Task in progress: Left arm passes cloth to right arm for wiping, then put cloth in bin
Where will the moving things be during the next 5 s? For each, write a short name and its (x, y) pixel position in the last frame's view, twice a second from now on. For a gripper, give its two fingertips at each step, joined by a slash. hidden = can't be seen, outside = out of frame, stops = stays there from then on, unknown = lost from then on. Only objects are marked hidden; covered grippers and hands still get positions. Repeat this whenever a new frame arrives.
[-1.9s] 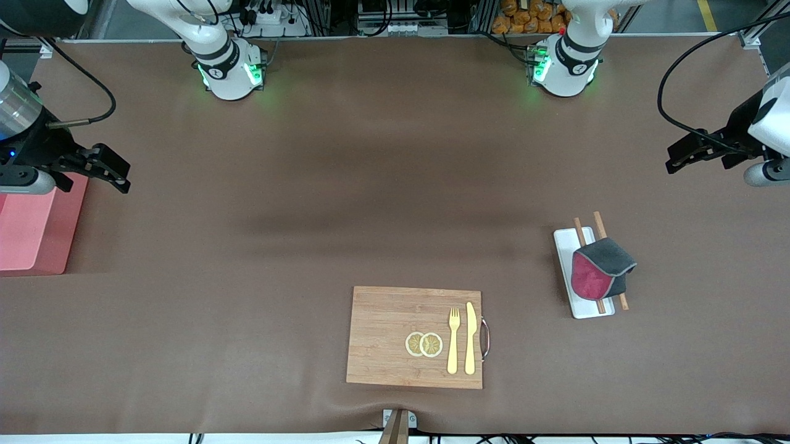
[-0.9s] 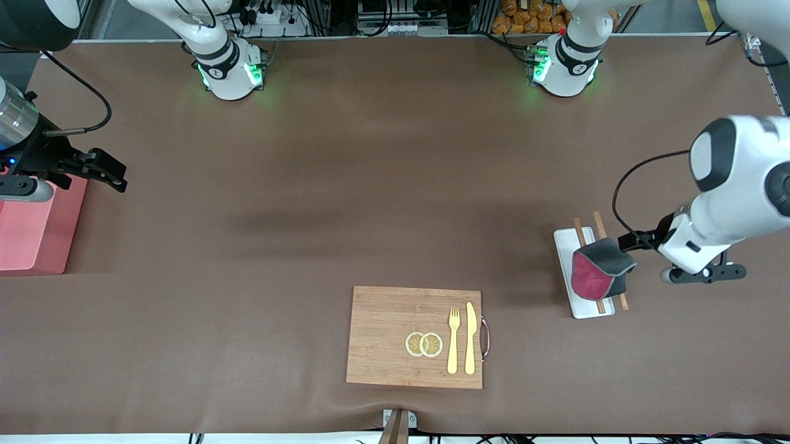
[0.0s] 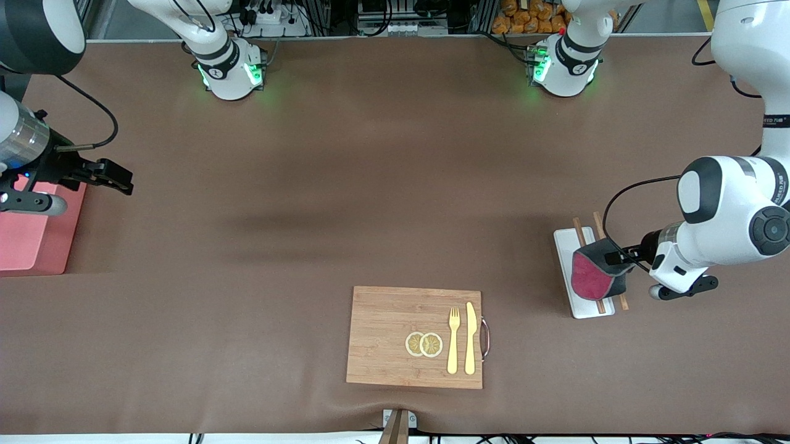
grey and pink cloth: (601, 269) (600, 269) (599, 270) (599, 271) (573, 267) (524, 256) (459, 238) (405, 229) (373, 225) (365, 224) (358, 222)
robot's left gripper: (608, 259)/(635, 253) (609, 259)/(630, 253) (616, 257)/(617, 257) (613, 259)/(614, 259) (601, 260)/(601, 260) (558, 250)/(559, 250) (459, 216)/(460, 216) (397, 205)/(398, 204) (363, 205)/(363, 204) (363, 207)/(364, 207) (374, 213)/(395, 199)
robot's right gripper: (80, 186)/(129, 190) (83, 179)/(129, 190) (105, 164)/(147, 183) (165, 153)/(194, 182) (222, 148)/(246, 182) (290, 167)/(303, 207) (330, 181)/(339, 221) (361, 192)/(368, 231) (375, 201)/(379, 234) (380, 216)/(380, 220) (366, 218)/(367, 222)

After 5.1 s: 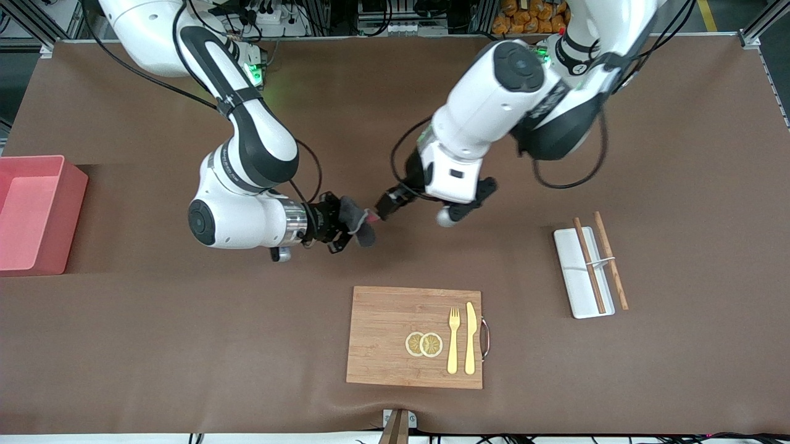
grey and pink cloth: (357, 222) (315, 230) (272, 237) (209, 245) (146, 252) (144, 260) (219, 255) (266, 247) (233, 243) (123, 237) (62, 232)
robot's left gripper: (382, 215)/(405, 199) (485, 214)/(522, 195) (563, 191)/(606, 178) (631, 199)/(680, 191) (638, 200)/(686, 192) (644, 194)/(694, 186) (668, 187)/(719, 180) (666, 187)/(717, 180) (671, 187)/(721, 180) (671, 184)/(721, 176) (672, 176)/(723, 168)
robot's right gripper: (360, 220)/(361, 223) (306, 234)/(307, 237) (263, 235)/(265, 237) (194, 242)/(197, 245) (91, 259)/(94, 260) (130, 266)/(133, 268) (201, 262)/(203, 264) (269, 248)/(271, 250) (229, 247)/(231, 250) (117, 247)/(120, 249) outside

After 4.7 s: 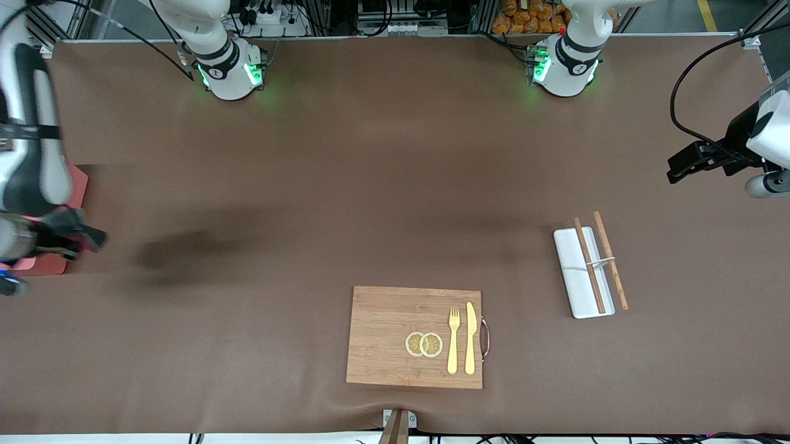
grey and pink cloth: (77, 234) (54, 231) (32, 227) stops
robot's right gripper: (73, 243)/(76, 244) outside outside outside outside/(6, 218) (36, 231)/(80, 234) (74, 220)/(117, 222) (70, 180)/(118, 182) (97, 190)/(144, 191) (76, 186)/(125, 190) (86, 188)/(138, 192)

